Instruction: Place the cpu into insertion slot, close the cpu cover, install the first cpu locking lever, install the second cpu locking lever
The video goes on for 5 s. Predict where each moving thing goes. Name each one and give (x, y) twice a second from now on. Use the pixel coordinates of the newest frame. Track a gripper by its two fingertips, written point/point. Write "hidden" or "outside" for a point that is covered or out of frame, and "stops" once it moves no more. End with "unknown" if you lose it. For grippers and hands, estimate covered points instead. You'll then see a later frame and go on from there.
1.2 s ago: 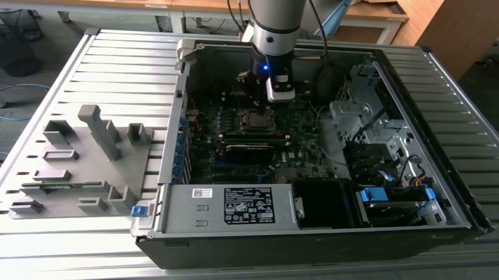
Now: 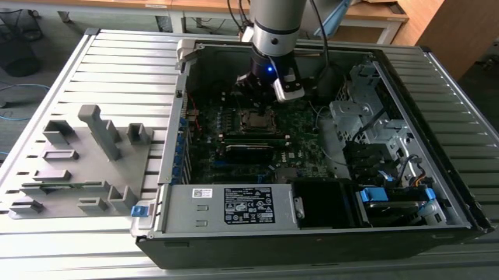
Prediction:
gripper: (263, 115)/(263, 115) (263, 115)/(263, 115) (263, 115)/(263, 115) (263, 115)/(263, 115) (261, 116)/(261, 116) (257, 116)/(256, 116) (253, 116)/(253, 116) (253, 116)/(253, 116) (253, 117)/(253, 117) (251, 118)/(251, 118) (249, 119)/(249, 119)

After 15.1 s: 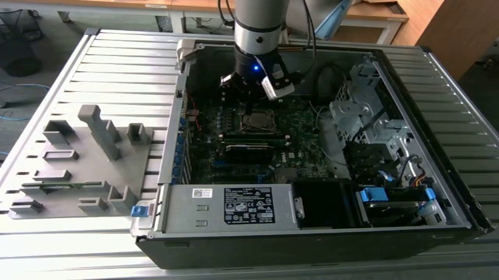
gripper: (251, 113)/(251, 113) (257, 113)/(257, 113) (258, 113)/(258, 113) (259, 114)/(259, 114) (260, 114)/(260, 114) stops

